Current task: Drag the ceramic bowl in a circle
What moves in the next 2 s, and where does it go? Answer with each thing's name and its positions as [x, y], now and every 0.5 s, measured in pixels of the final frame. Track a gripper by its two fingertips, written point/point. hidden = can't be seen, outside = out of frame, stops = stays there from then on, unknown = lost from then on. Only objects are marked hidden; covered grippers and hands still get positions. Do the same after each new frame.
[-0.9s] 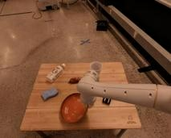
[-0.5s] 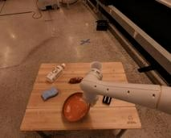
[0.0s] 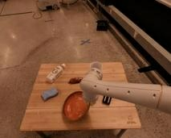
orange ceramic bowl: [76, 106] [83, 103] [81, 106] [79, 106] [78, 110]
robot's right gripper: [92, 103]/[84, 103] [99, 101]/[91, 101] [95, 103]/[88, 104] [94, 103]/[87, 104] [93, 108]/[86, 109]

